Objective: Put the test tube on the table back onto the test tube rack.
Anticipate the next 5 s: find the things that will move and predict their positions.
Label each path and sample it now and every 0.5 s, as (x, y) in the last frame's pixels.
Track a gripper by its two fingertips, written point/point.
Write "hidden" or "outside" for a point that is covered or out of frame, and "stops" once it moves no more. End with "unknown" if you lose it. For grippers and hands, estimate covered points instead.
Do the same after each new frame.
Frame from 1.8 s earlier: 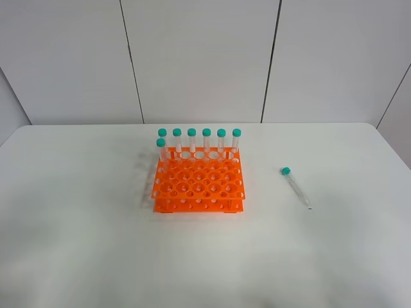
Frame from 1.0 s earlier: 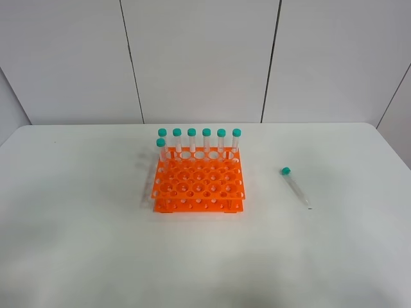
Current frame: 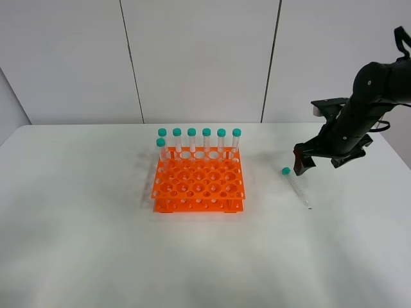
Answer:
clear test tube with teal cap: (296, 186) (296, 186) (296, 186) (296, 186) (296, 186) (297, 186) (309, 156) (300, 145) (282, 144) (250, 158) (229, 166)
right gripper: (297, 175)/(335, 167) (287, 192)/(323, 185) (286, 192)/(322, 185) (285, 194)/(321, 187) (284, 199)/(320, 192) (293, 196)/(305, 195) (308, 168)/(311, 169) (300, 160)/(302, 160) (284, 161)/(285, 158) (253, 175)/(252, 171) (232, 184)/(231, 179)

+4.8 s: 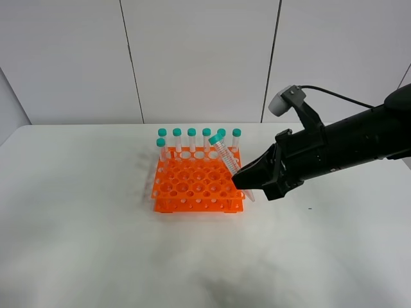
clear test tube with teal cap: (231, 166) (225, 167) (219, 167) (213, 167) (211, 167) stops
right gripper: (234, 184)/(233, 179) (228, 184)/(226, 180) (221, 185)/(219, 181) (215, 186)/(213, 182) (212, 186)/(211, 182) (211, 186)/(209, 181) (210, 185)/(208, 179) (210, 184)/(207, 176) (232, 172)/(242, 161) (289, 142)/(332, 128) (338, 143)/(387, 137)

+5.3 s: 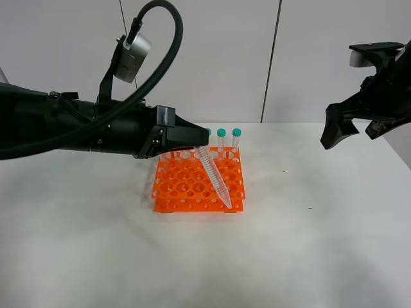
clear test tube with teal cap: (210, 168) (210, 169) (209, 169) (209, 171) (205, 162) (196, 135) (188, 128) (179, 122) (178, 129) (178, 136) (177, 143)
left gripper: (208, 137)/(207, 136) (208, 138)/(207, 137) (208, 138)/(207, 137) (207, 141)/(206, 139) (202, 129)/(200, 127) (189, 97)/(187, 96) (190, 116)/(188, 100) (191, 137)/(189, 104) (191, 138)/(187, 111) (191, 137)/(184, 118) (191, 140)/(183, 125)
right gripper: (326, 149)/(372, 139) (347, 170)/(400, 161) (394, 239)/(410, 239) outside outside outside outside outside outside outside outside

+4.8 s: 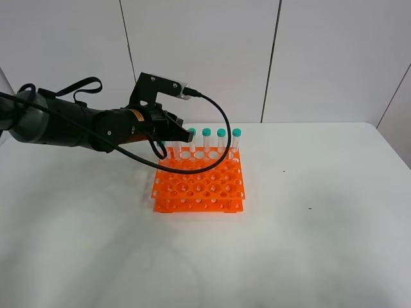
clear test tube with teal cap: (177, 140) (177, 148) (177, 154) (177, 158) stops
left gripper: (191, 137)/(182, 122) (193, 144)/(184, 129) (193, 151)/(184, 135) (193, 155)/(184, 140) (192, 158)/(183, 142) (192, 158)/(183, 144) (192, 144)/(185, 130) (181, 114)/(174, 98) (151, 117)/(131, 103) (104, 139)/(69, 137) (67, 160)/(28, 162)

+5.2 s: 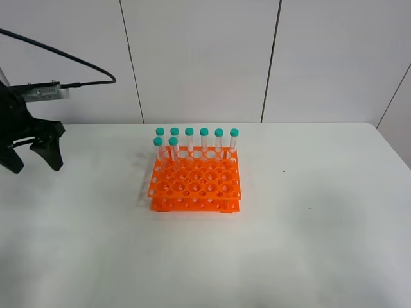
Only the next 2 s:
left gripper: (57, 171)/(17, 173) (8, 245)/(0, 248) outside outside outside

